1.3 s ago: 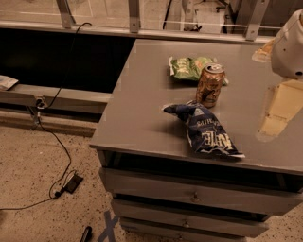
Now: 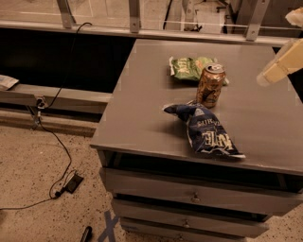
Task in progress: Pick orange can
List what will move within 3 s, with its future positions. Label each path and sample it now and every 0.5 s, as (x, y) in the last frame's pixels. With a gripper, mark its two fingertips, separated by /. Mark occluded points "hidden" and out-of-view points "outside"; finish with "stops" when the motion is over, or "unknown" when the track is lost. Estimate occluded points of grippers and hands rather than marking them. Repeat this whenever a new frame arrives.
orange can: (210, 86) (210, 86) (210, 86) (210, 86) (209, 86) (210, 82) (216, 72)
robot gripper: (260, 81)/(287, 17) (240, 79)/(257, 41) (220, 77)/(226, 64) (211, 83)/(216, 69) (203, 90)/(209, 72) (202, 85)/(206, 71) (209, 74)/(213, 60)

